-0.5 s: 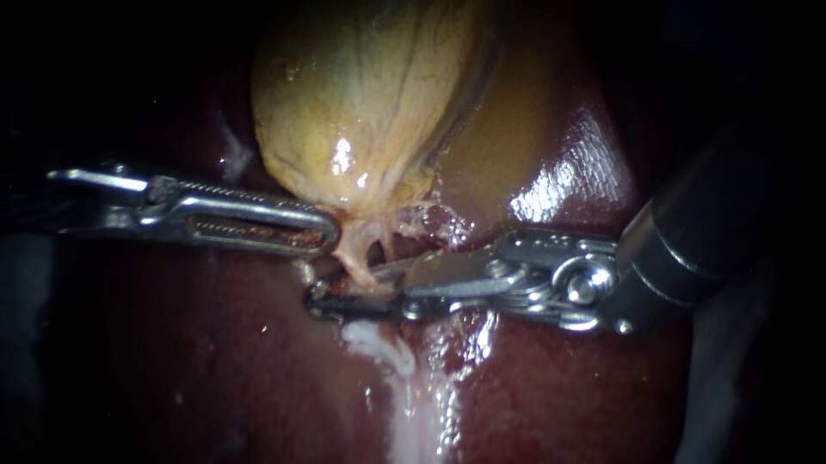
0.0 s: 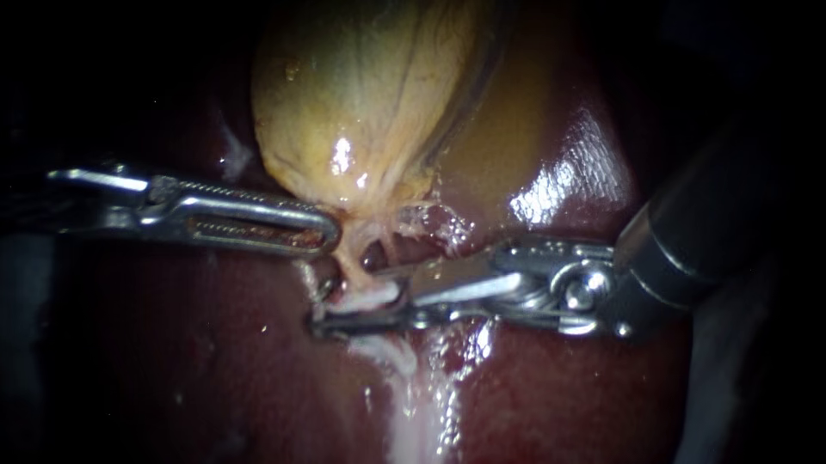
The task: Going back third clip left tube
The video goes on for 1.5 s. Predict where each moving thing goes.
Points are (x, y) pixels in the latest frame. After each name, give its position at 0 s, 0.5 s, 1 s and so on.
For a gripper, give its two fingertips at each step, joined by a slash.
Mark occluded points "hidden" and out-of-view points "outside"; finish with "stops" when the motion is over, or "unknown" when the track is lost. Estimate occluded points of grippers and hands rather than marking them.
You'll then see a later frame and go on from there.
right gripper: (327, 284)/(312, 329) (366, 266)/(333, 329) (431, 250)/(419, 328) (483, 238)/(488, 327)

